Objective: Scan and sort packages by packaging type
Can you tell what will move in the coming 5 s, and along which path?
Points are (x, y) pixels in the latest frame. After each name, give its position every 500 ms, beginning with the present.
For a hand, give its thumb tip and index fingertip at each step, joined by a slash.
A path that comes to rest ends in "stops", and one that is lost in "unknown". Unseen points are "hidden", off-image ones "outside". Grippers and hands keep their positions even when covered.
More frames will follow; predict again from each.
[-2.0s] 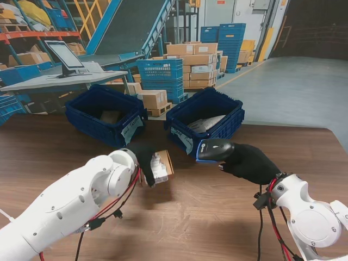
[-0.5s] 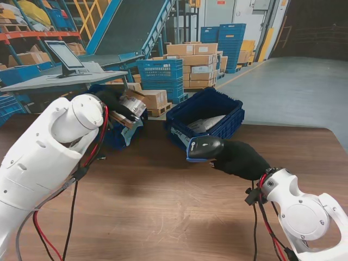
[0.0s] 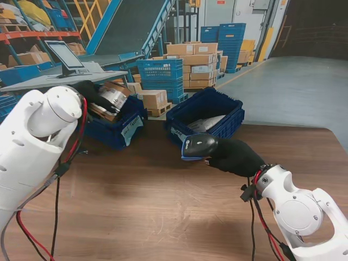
small cardboard box with white label: (110, 101) (94, 80) (91, 82) (98, 84) (98, 82) (97, 81) (97, 87) (113, 101) (117, 108) (114, 108) (114, 108)
black and blue barcode scanner: (212, 153) (207, 151) (203, 146) (206, 146) (207, 147) (207, 147) (207, 148) (209, 148) (211, 147) (211, 146) (212, 145)
left robot hand: (116, 110)/(105, 86) (103, 91)/(88, 68) (97, 95)/(86, 68) (102, 98)/(93, 70) (101, 96)/(93, 67) (98, 96)/(93, 65) (94, 89)/(92, 63) (93, 78)/(91, 59) (98, 77)/(93, 58) (103, 83)/(96, 69) (107, 98)/(99, 85)
right robot hand: (206, 162)/(207, 154) (202, 159)/(203, 152) (197, 154)/(198, 147) (200, 154)/(201, 147) (201, 155)/(202, 148) (201, 156)/(203, 148) (201, 156)/(203, 148) (203, 157)/(205, 149) (205, 156)/(206, 148) (205, 155)/(207, 146) (206, 153)/(208, 145)

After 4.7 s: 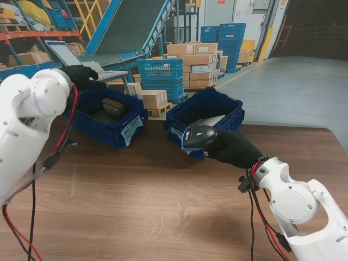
black and blue barcode scanner: (212, 145) (213, 144) (217, 144) (225, 147) (234, 153) (241, 162) (247, 171) (249, 174) stops
left robot hand: (105, 86)/(97, 75) (108, 106)/(101, 91) (113, 126)/(109, 108) (122, 142)/(119, 123) (129, 148)/(127, 130) (132, 151)/(131, 133) (135, 153)/(134, 135) (137, 155)/(136, 137) (138, 155)/(137, 137) stops
right robot hand: (206, 154)/(207, 146) (207, 153)/(209, 145) (211, 153)/(213, 144) (220, 155)/(221, 146) (228, 161)/(229, 152) (236, 169)/(235, 160) (243, 178)/(242, 169) (246, 181)/(244, 172) (247, 181)/(245, 172) (247, 181)/(244, 172) (245, 177)/(243, 169)

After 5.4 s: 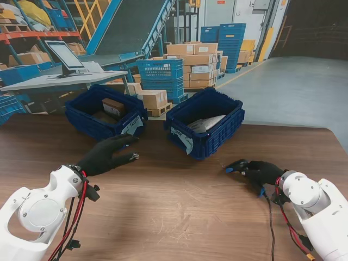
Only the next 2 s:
right robot hand: (243, 173)/(244, 166) (247, 171)/(251, 164) (253, 154)/(257, 145) (244, 151)/(248, 137) (226, 155)/(230, 136)

